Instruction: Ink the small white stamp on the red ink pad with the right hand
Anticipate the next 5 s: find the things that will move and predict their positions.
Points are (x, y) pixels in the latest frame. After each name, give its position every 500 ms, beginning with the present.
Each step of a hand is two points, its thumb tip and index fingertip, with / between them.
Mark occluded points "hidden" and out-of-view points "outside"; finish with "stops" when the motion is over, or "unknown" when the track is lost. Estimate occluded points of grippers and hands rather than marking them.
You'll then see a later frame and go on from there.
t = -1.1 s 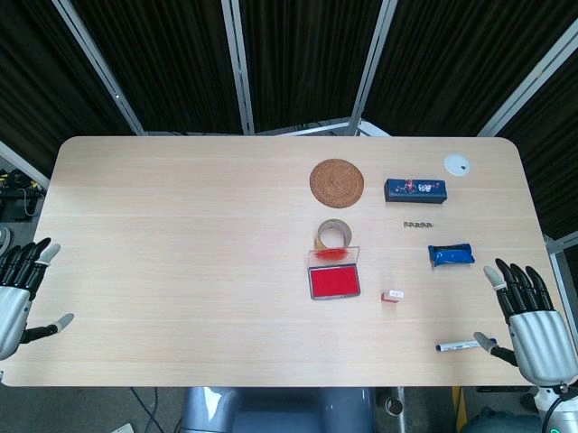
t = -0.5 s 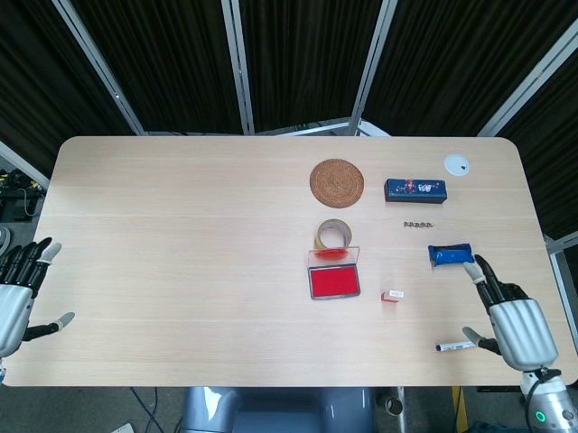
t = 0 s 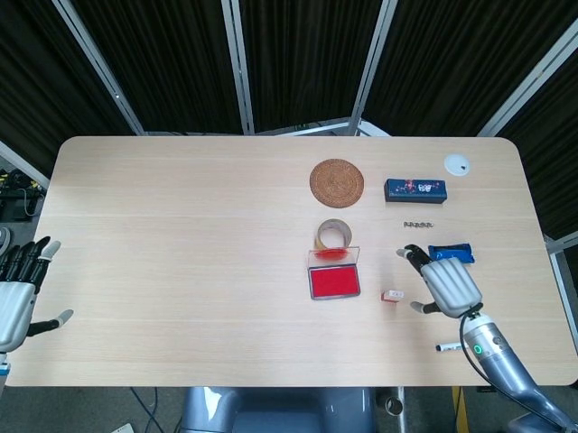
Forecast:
small white stamp: (392, 296) (392, 296) (392, 296) (392, 296) (390, 298) (379, 289) (343, 273) (328, 278) (329, 277) (333, 279) (335, 277)
right robot hand: (412, 304)/(398, 252) (401, 301)/(393, 266) (399, 306)/(393, 281) (399, 304)/(394, 284) (393, 300)/(390, 287) (382, 292)/(377, 281) (346, 279)/(340, 265) (332, 282)/(325, 270) (332, 282)/(326, 270) stops

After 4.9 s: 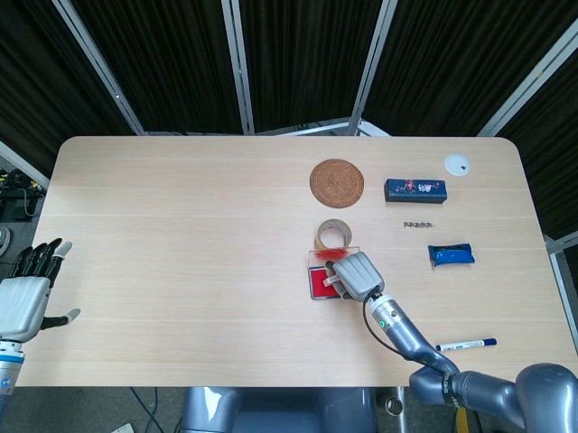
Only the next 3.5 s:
small white stamp: (333, 280) (340, 269) (384, 283) (396, 292) (396, 301) stops
right robot hand: (335, 284)/(329, 272) (342, 274)/(337, 262) (389, 287)/(383, 274) (401, 297)/(395, 282) (403, 310)/(392, 284) (407, 311)/(396, 281) (430, 312)/(426, 267) (456, 318)/(463, 252)

